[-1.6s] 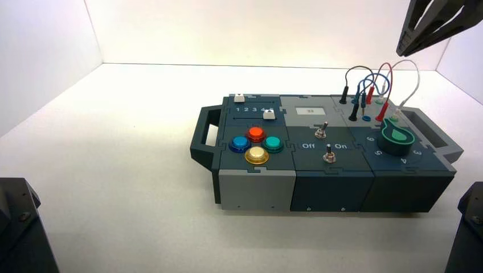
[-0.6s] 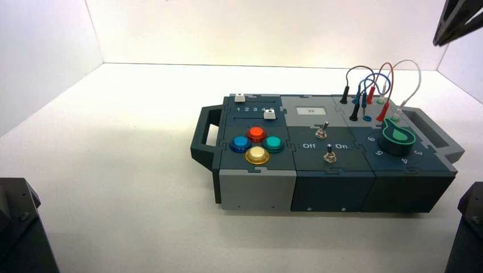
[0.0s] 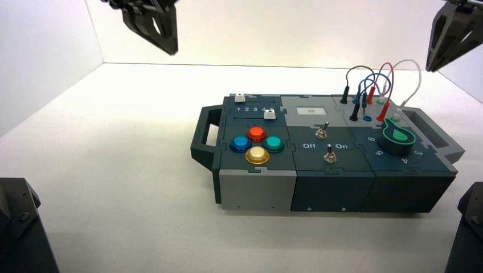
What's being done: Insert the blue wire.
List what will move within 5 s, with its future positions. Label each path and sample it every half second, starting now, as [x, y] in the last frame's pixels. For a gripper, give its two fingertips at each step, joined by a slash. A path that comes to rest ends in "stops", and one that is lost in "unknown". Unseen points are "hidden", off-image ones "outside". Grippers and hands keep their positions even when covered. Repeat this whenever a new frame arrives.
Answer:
control box with buttons and handles: [326, 150] [326, 150] [326, 150] [326, 150] [326, 150] [325, 150] [324, 150] [321, 149] [294, 143] [269, 136] [260, 132]
blue wire: [370, 89] [370, 89] [370, 89] [370, 89] [370, 89] [369, 89] [368, 89] [365, 89] [339, 82] [314, 78] [299, 73]
left gripper: [171, 54]/[175, 54] [187, 74]/[192, 73] [201, 94]/[205, 94] [201, 113]/[205, 113] [201, 118]/[205, 117] [204, 121]/[208, 120] [211, 125]/[216, 124] [211, 126]/[215, 125] [191, 122]/[195, 121] [171, 118]/[175, 118] [163, 119]/[167, 118]
right gripper: [426, 70]/[431, 72] [434, 91]/[439, 93] [439, 109]/[444, 110] [433, 114]/[438, 115] [424, 118]/[428, 119] [415, 115]/[420, 115] [407, 123]/[411, 124] [402, 122]/[407, 123] [375, 114]/[380, 115] [351, 107]/[355, 108] [333, 98]/[338, 99]

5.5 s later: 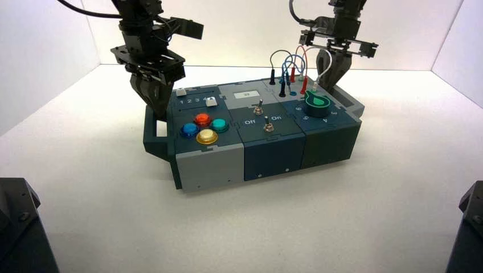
control box with buttons and handles: [254, 128] [233, 134] [218, 139] stops
blue wire: [291, 69] [274, 72] [260, 76] stops
left gripper: [160, 119]/[164, 118] [172, 99]/[176, 98] [176, 83]/[181, 82] [186, 56]/[191, 55] [192, 24]/[196, 24] [189, 12]/[193, 11] [189, 12]/[192, 11] [191, 15]/[195, 14] [192, 20]/[195, 19] [192, 22]/[196, 21] [191, 24]/[195, 23]
right gripper: [324, 93]/[328, 94] [311, 92]/[316, 92] [294, 79]/[299, 80] [299, 52]/[304, 53] [290, 39]/[294, 40] [273, 51]/[277, 53] [262, 71]/[267, 73] [262, 87]/[266, 88] [255, 94]/[260, 94] stops

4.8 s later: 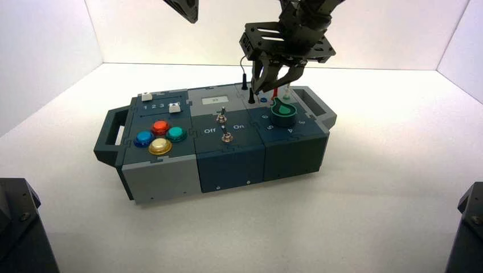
right gripper: [253, 93]/[258, 94] [257, 87]/[261, 88] [254, 81]/[257, 81] [254, 83]/[257, 84] [253, 84]/[257, 85] [251, 84]/[255, 85] [248, 84]/[252, 85] [248, 86]/[252, 87] [251, 87]/[255, 88] [255, 84]/[259, 85] [259, 79]/[262, 80]

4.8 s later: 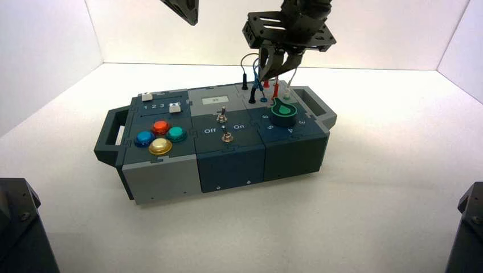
right gripper: [258, 81]/[262, 81] [259, 77]/[263, 78] [264, 71]/[267, 72] [265, 77]/[270, 78] [263, 83]/[268, 84] [259, 85]/[265, 86] [256, 87]/[261, 88] [254, 88]/[259, 88] [253, 87]/[257, 88] [252, 89]/[257, 89] [251, 91]/[257, 91]

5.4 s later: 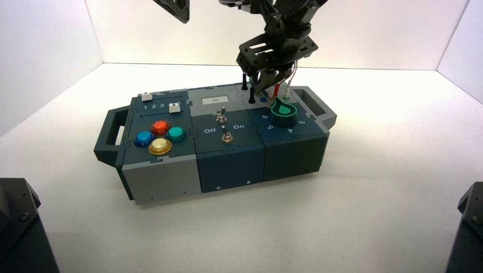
blue wire: [263, 81] [263, 81] [262, 71] [262, 73] [261, 75] [261, 77] stops
right gripper: [254, 93]/[258, 93] [255, 93]/[258, 92] [252, 79]/[255, 79] [252, 81]/[255, 81] [252, 83]/[255, 83] [251, 85]/[254, 85] stops

